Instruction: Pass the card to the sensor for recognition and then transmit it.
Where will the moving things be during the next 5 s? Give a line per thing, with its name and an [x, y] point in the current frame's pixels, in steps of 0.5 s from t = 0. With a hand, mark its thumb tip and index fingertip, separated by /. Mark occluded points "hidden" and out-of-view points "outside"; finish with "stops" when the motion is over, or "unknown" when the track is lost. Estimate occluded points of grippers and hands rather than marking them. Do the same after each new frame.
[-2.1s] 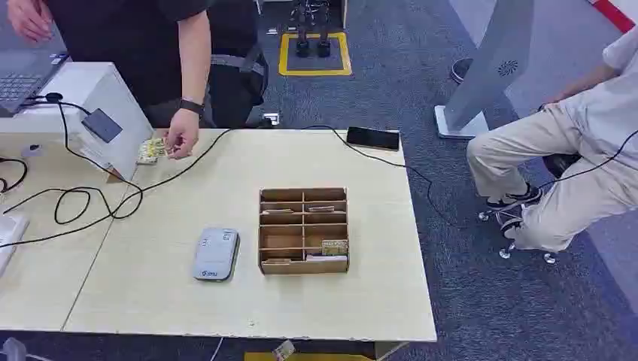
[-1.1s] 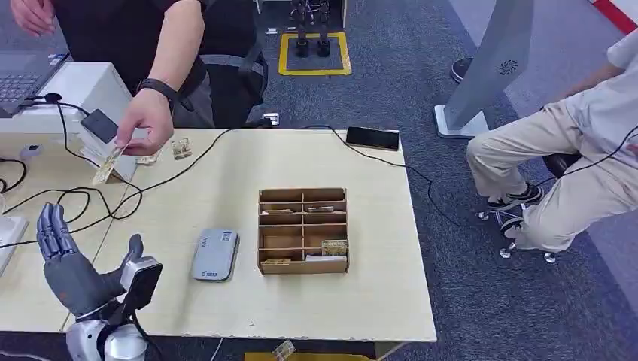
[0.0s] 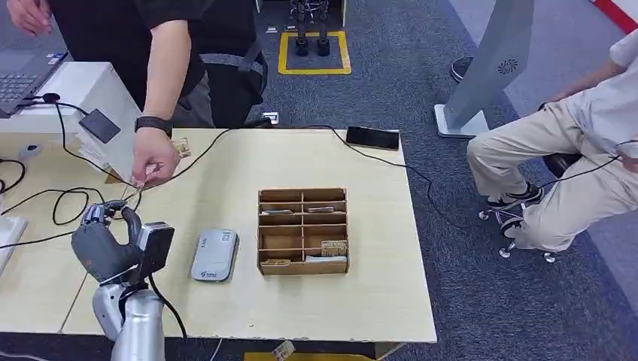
yellow printed card: [128, 195] [129, 203] [131, 206] [145, 217] [158, 228] [170, 236] [175, 236] [173, 235] [176, 233] [188, 234] [207, 239]
grey card reader: [215, 254] [215, 254] [213, 254] [203, 250] [193, 246] [186, 244] [191, 248] [193, 244] stops
white handheld controller: [630, 150] [630, 160] [624, 175] [607, 181] [590, 187] [577, 191] [579, 186] [579, 177] [571, 176] stops
robot hand: [126, 208]/[123, 202] [123, 211]/[116, 205] [125, 213]/[118, 207] [138, 223]/[132, 217] [151, 233]/[146, 226] [163, 241]/[159, 233] [169, 240]/[166, 232] [168, 238]/[164, 230] [169, 236]/[165, 228] [183, 239]/[182, 232] [203, 244]/[205, 236]
standing person's right-side hand with watch: [139, 182]/[145, 186] [197, 192]/[210, 202] [302, 208]/[321, 219] [256, 213]/[273, 224] [209, 218]/[226, 229] [175, 222]/[190, 233] [190, 220]/[197, 230] [189, 214]/[196, 224] stops
standing person's left-side hand: [48, 14]/[48, 30] [63, 14]/[62, 29] [85, 12]/[85, 23] [89, 14]/[89, 25] [93, 16]/[93, 27] [96, 16]/[96, 27] [97, 13]/[97, 24] stops
seated person's hand: [623, 157]/[627, 166] [625, 167]/[628, 174] [623, 181]/[625, 188] [611, 182]/[607, 191] [598, 183]/[590, 194] [588, 183]/[576, 195] [590, 178]/[578, 190] [591, 170]/[577, 180] [577, 171]/[565, 180] [572, 176]/[558, 185] [573, 169]/[560, 181]

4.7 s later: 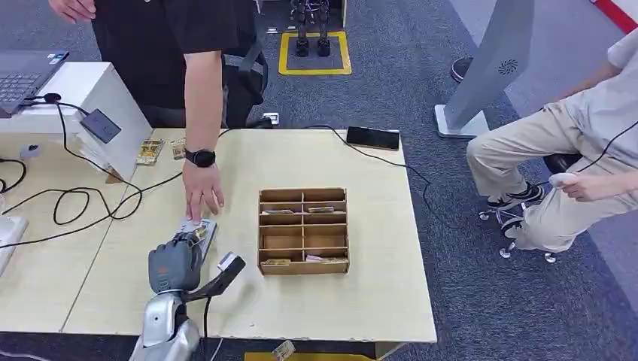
yellow printed card: [194, 236] [216, 240] [230, 238] [236, 224] [238, 188] [232, 126] hidden [181, 150] [181, 152] [177, 156] [176, 157]
white handheld controller: [568, 182] [568, 173] [587, 132] [609, 70] [600, 56] [596, 57] hidden hidden hidden hidden [633, 82]
robot hand: [191, 241]/[192, 234] [211, 245]/[213, 237] [222, 242]/[222, 234] [223, 228]/[220, 221] [227, 197]/[222, 190] [222, 142]/[216, 134] [229, 124]/[195, 112] [231, 143]/[171, 119] [257, 211]/[194, 147] [305, 277]/[272, 190] [317, 279]/[311, 211]
standing person's right-side hand with watch: [187, 212]/[195, 222] [189, 214]/[198, 222] [190, 215]/[199, 222] [196, 206]/[214, 212] [214, 171]/[239, 178] [232, 120]/[246, 121] [209, 125]/[217, 128] [179, 146]/[186, 153] [172, 150]/[180, 157] [167, 150]/[175, 164] [169, 154]/[181, 162]
standing person's left-side hand: [93, 6]/[94, 17] [99, 10]/[100, 21] [101, 11]/[103, 24] [94, 7]/[95, 19] [85, 3]/[85, 14] [82, 2]/[82, 12] [81, 2]/[81, 13] [79, 2]/[79, 12] [79, 3]/[80, 13] [69, 2]/[70, 12] [60, 2]/[61, 13]
seated person's hand: [573, 177]/[558, 185] [573, 164]/[561, 177] [591, 122]/[577, 137] [613, 61]/[592, 75] [604, 46]/[583, 62] [602, 45]/[579, 63] outside outside outside outside [631, 80]/[626, 91]

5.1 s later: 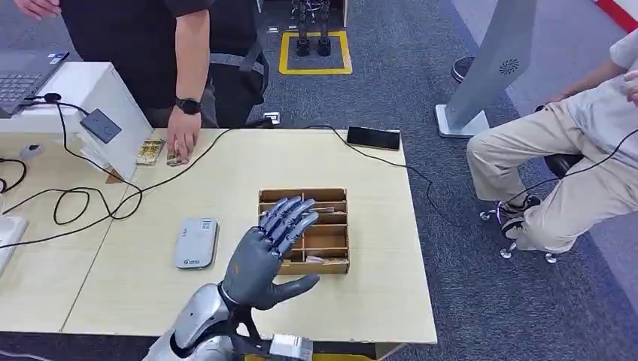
brown compartment organizer: [303, 231] [303, 231] [303, 231] [303, 231] [303, 231] [303, 231] [303, 230] [302, 228] [297, 219] stops
gold printed card: [334, 260] [334, 260] [334, 260] [334, 260] [334, 260] [334, 260] [333, 260] [332, 257] [334, 246] [328, 243] [327, 243]
white handheld controller: [633, 82] [623, 94] [624, 94] [618, 106] [612, 116] [610, 118] [601, 126] [591, 133] [586, 137] [588, 138] [591, 138]
robot hand: [318, 277]/[317, 214] [301, 263]/[322, 218] [292, 264]/[318, 220] [293, 261]/[318, 217] [289, 262]/[314, 228] [286, 261]/[307, 230] [282, 260]/[301, 226] [280, 258]/[297, 224] [282, 254]/[294, 238] [277, 254]/[291, 230] [275, 266]/[289, 229]
standing person's right-side hand with watch: [169, 155]/[183, 162] [170, 153]/[184, 161] [171, 152]/[186, 160] [172, 154]/[189, 160] [174, 154]/[188, 160] [176, 154]/[188, 159] [176, 154]/[188, 159] [177, 154]/[189, 159] [177, 154]/[189, 160] [195, 153]/[204, 163] [236, 165]/[247, 177]
standing person's left-side hand: [59, 2]/[59, 13] [59, 2]/[60, 13] [61, 2]/[62, 13] [62, 3]/[63, 14] [62, 3]/[63, 14] [62, 3]/[63, 14] [62, 3]/[63, 14] [63, 3]/[65, 15] [67, 6]/[68, 18] stops
seated person's hand: [631, 80]/[626, 91] [621, 84]/[615, 94] [622, 85]/[616, 95] [618, 96]/[605, 104] [612, 107]/[597, 116] [611, 108]/[596, 118] [602, 117]/[588, 127] [591, 125]/[578, 135] [587, 129]/[575, 139] [589, 130]/[576, 140] [592, 130]/[579, 140]

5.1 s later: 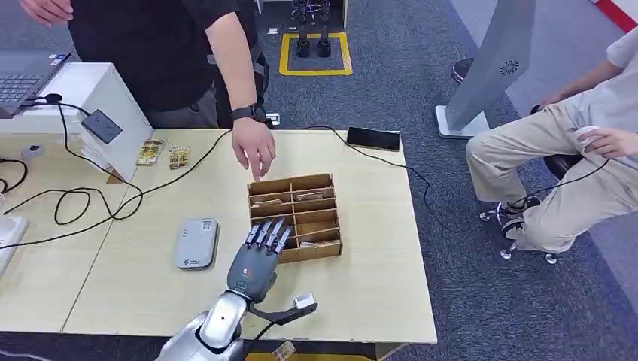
gold printed card: [327, 243] [327, 243] [327, 243] [326, 243] hidden hidden hidden hidden hidden [310, 253] [308, 254]
white handheld controller: [592, 138] hidden hidden hidden hidden [631, 109] [627, 111] [624, 112] [624, 113] [623, 114] [617, 117]
robot hand: [275, 269]/[289, 229] [269, 266]/[276, 222] [255, 243]/[247, 193] [245, 226]/[229, 175] [243, 226]/[228, 177] [243, 230]/[229, 181] [245, 235]/[232, 185] [260, 253]/[268, 206] [261, 256]/[271, 210] [261, 258]/[273, 215] [261, 255]/[270, 229]
standing person's right-side hand with watch: [245, 168]/[257, 180] [275, 208]/[288, 214] [282, 235]/[291, 239] [274, 241]/[292, 254] [275, 237]/[299, 251] [276, 235]/[297, 243] [272, 235]/[285, 242] [292, 257]/[305, 252] [269, 212]/[278, 212] [251, 175]/[256, 179] [250, 173]/[255, 178]
standing person's left-side hand: [71, 7]/[72, 19] [88, 18]/[90, 30] [99, 27]/[105, 41] [104, 32]/[111, 48] [104, 34]/[111, 50] [104, 33]/[111, 49] [106, 32]/[114, 48] [108, 36]/[116, 54] [107, 29]/[115, 44] [104, 22]/[112, 36] [95, 16]/[101, 29]
seated person's hand: [593, 130]/[579, 140] outside outside outside outside [631, 103]/[623, 113] [629, 103]/[617, 111] [627, 104]/[613, 112] [626, 105]/[612, 113] [624, 106]/[610, 114] [617, 108]/[604, 117]

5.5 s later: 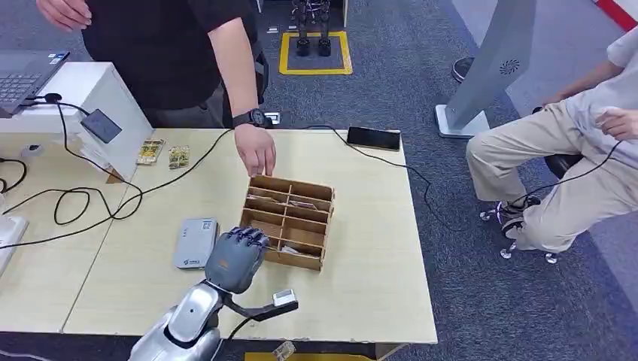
gold printed card: [306, 255] [307, 258] [308, 259] [309, 261] [310, 261] [310, 261] [310, 261] [310, 261] [310, 261] [318, 247] [318, 247]
white handheld controller: [611, 120] [607, 118] [617, 108] [630, 94] hidden hidden hidden hidden hidden [635, 96] [624, 106]
robot hand: [260, 252]/[267, 242] [263, 251]/[271, 242] [264, 253]/[273, 246] [261, 243]/[268, 237] [237, 219]/[246, 214] [224, 206]/[214, 192] [248, 211]/[195, 174] [253, 213]/[182, 164] [254, 213]/[183, 164] [262, 220]/[198, 171] [278, 256]/[260, 209]
standing person's right-side hand with watch: [248, 172]/[253, 177] [244, 173]/[250, 180] [244, 174]/[249, 182] [244, 175]/[249, 184] [244, 176]/[249, 186] [249, 204]/[256, 212] [250, 249]/[262, 258] [244, 262]/[255, 275] [255, 189]/[264, 193] [246, 183]/[258, 185] [245, 183]/[256, 185]
standing person's left-side hand: [87, 10]/[91, 23] [86, 9]/[89, 21] [87, 8]/[91, 21] [86, 9]/[90, 22] [85, 11]/[89, 24] [90, 18]/[95, 32] [100, 30]/[106, 45] [103, 37]/[110, 53] [104, 29]/[111, 44] [93, 17]/[98, 30] [95, 9]/[99, 22]
seated person's hand: [611, 111]/[598, 121] [608, 110]/[594, 119] [618, 103]/[605, 111] [630, 93]/[618, 101] outside outside outside outside outside [634, 93]/[625, 104] [624, 96]/[611, 106]

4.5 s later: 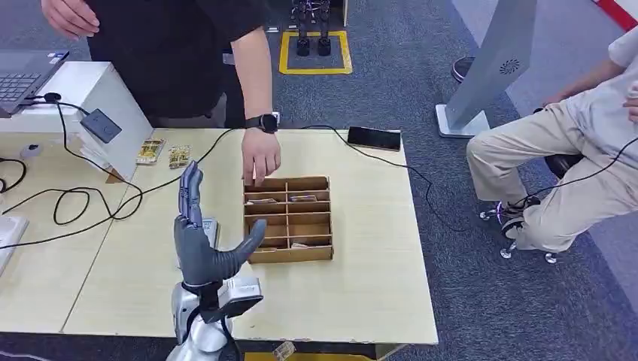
brown compartment organizer: [288, 219] [288, 219] [290, 219] [294, 221] [297, 222] [297, 222] [297, 224] stops
gold printed card: [262, 250] [262, 250] hidden hidden hidden hidden hidden hidden [286, 245] [246, 213] [228, 171]
gold printed card: [318, 247] [318, 247] [320, 247] [324, 249] [327, 250] [327, 250] stops
white handheld controller: [635, 96] [624, 106] [615, 112] [607, 120] [602, 126] [596, 128] [605, 118] [617, 104] [629, 90] [616, 71] [598, 66]
robot hand: [262, 220]/[198, 171] [278, 256]/[260, 209] [281, 272]/[285, 227] [275, 267]/[284, 223] [272, 268]/[284, 225] [271, 261]/[281, 243] [273, 257]/[281, 246] [276, 255]/[281, 245] [279, 253]/[282, 244] [234, 218]/[236, 209] [214, 174]/[207, 163]
standing person's right-side hand with watch: [246, 183]/[258, 185] [245, 183]/[256, 185] [247, 182]/[261, 178] [253, 182]/[265, 179] [255, 182]/[267, 179] [255, 182]/[267, 179] [248, 175]/[259, 175] [239, 165]/[248, 169] [230, 155]/[237, 164] [224, 150]/[241, 165] [213, 151]/[253, 174]
standing person's left-side hand: [93, 17]/[98, 30] [95, 9]/[99, 22] [95, 6]/[98, 19] [95, 7]/[99, 19] [94, 8]/[97, 20] [94, 8]/[97, 20] [92, 7]/[95, 19] [90, 6]/[93, 18] [88, 5]/[90, 16] [78, 5]/[79, 16] [71, 7]/[72, 18]
seated person's hand: [634, 93]/[625, 104] [624, 96]/[611, 106] [616, 102]/[602, 112] [609, 111]/[594, 118] [603, 117]/[588, 124] [600, 121]/[586, 129] [608, 112]/[594, 120] [617, 100]/[605, 107] [627, 87]/[616, 94] [616, 69]/[601, 79] [600, 63]/[581, 73]

